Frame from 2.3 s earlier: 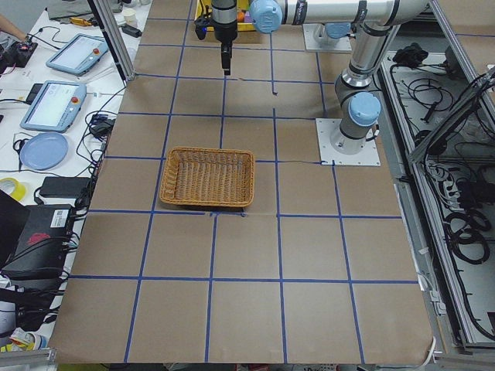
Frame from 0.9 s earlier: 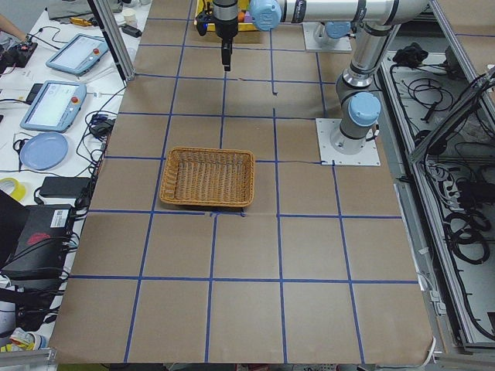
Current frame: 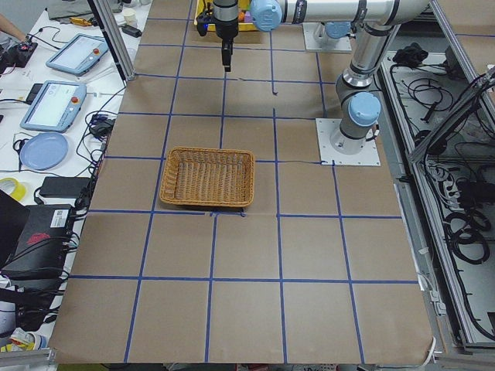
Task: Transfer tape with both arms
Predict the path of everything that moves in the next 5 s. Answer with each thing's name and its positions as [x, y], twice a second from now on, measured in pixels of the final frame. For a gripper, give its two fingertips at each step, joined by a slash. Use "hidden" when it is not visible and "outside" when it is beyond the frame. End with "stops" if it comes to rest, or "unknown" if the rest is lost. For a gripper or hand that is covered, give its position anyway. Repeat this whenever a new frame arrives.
robot's right gripper: outside outside outside outside [218, 5]/outside [219, 15]/[221, 6] [223, 17]/[226, 10] [225, 16]/[226, 14] [220, 3]/[221, 1] [216, 17]/[218, 15] [224, 48]/[226, 46]

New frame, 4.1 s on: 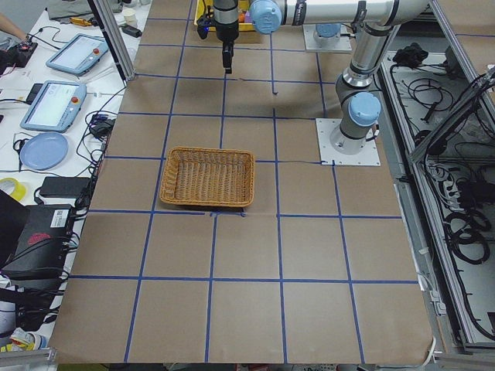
yellow tape roll: hidden hidden hidden [243, 67] [246, 79] [245, 85] [244, 90] stops
robot's left gripper: [229, 74]/[230, 58] [229, 74]/[230, 58] [229, 74]/[230, 58] [229, 74]/[230, 58] [229, 75]/[230, 58] [229, 75]/[231, 59] [231, 74]/[232, 58] [235, 71]/[236, 54] [237, 73]/[238, 56] [240, 90]/[241, 74] [242, 95]/[243, 80]
robot's right gripper: [219, 2]/outside [216, 22]/[218, 19] [226, 51]/[228, 49] [235, 71]/[237, 70] [238, 84]/[241, 82] [240, 89]/[243, 87] [235, 83]/[243, 76] [228, 49]/[235, 39] [228, 22]/[234, 13] [229, 14]/[233, 4] [229, 7]/outside

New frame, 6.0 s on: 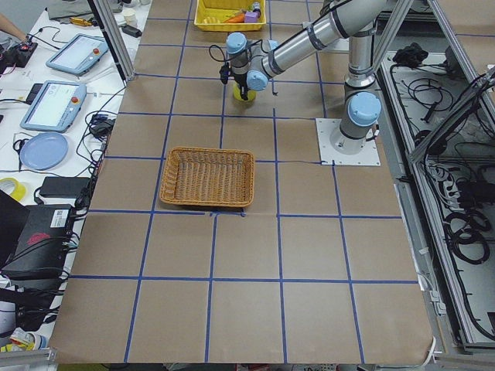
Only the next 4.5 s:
yellow tape roll: [244, 90] [236, 89] [223, 108] [220, 147] [216, 170] [212, 176] [210, 180] stops
robot's left gripper: [246, 100]/[246, 93] [237, 98]/[238, 94] [218, 114]/[219, 111] [214, 161]/[216, 157] [208, 184]/[210, 180] [200, 182]/[205, 173] [195, 150]/[201, 135] [205, 102]/[206, 86] [220, 67]/[221, 50] [232, 56]/[233, 41]

